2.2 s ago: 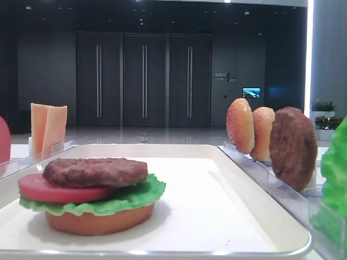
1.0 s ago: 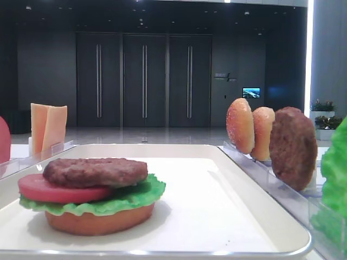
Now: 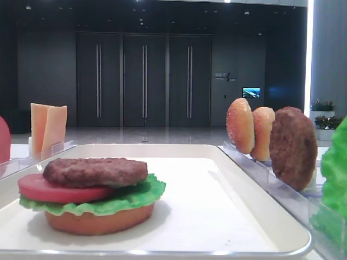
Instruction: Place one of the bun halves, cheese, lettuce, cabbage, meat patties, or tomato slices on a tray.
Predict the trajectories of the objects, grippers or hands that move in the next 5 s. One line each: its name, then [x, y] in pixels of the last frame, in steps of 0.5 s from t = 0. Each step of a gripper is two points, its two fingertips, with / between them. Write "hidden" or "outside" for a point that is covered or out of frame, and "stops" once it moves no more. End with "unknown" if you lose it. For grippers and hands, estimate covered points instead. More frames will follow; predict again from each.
black robot gripper: outside outside outside outside outside [20, 81]/[45, 79] [48, 82]/[71, 82] [47, 102]/[71, 102] [45, 113]/[69, 114] [44, 119]/[68, 119] [45, 119]/[66, 120]

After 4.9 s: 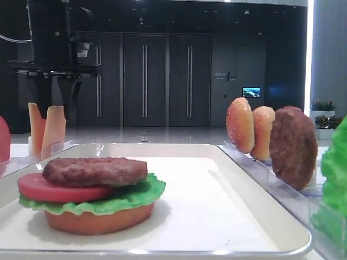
pale orange cheese slice: [54, 131] [54, 131] [57, 118] [74, 73] [68, 53] hidden hidden hidden [120, 0] [92, 11] [66, 49]
black robot gripper: [44, 119]/[68, 120] [51, 119]/[56, 120] [56, 103]/[60, 105] [71, 58]/[75, 59] [64, 35]/[68, 36] outside outside outside outside outside [41, 56]/[51, 42]

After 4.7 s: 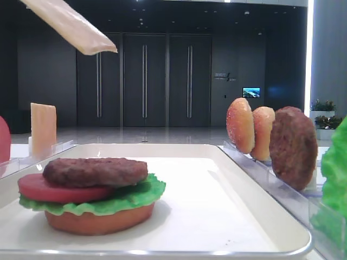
pale orange cheese slice: [62, 19] [69, 71] [72, 108] [74, 128] [76, 135] [78, 132] [93, 125] [99, 128] [100, 136] [98, 143] [96, 148]
black robot gripper: outside [41, 57]/[51, 44] [46, 96]/[56, 83] [49, 115]/[58, 101] [51, 122]/[60, 108] [53, 119]/[62, 106] [68, 114]/[78, 100] [74, 118]/[83, 104] [74, 125]/[83, 112] [72, 135]/[85, 108] [66, 142]/[84, 99]

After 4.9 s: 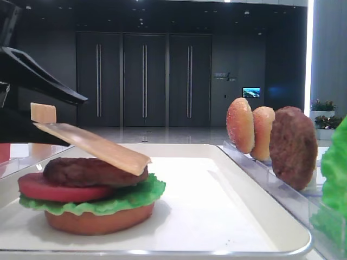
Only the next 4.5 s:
pale orange cheese slice: [97, 147] [94, 153] [92, 159] stops
black robot gripper: [69, 144]/[87, 100] [56, 138]/[77, 96] [44, 133]/[67, 92] [33, 104]/[58, 69] outside outside outside outside outside outside

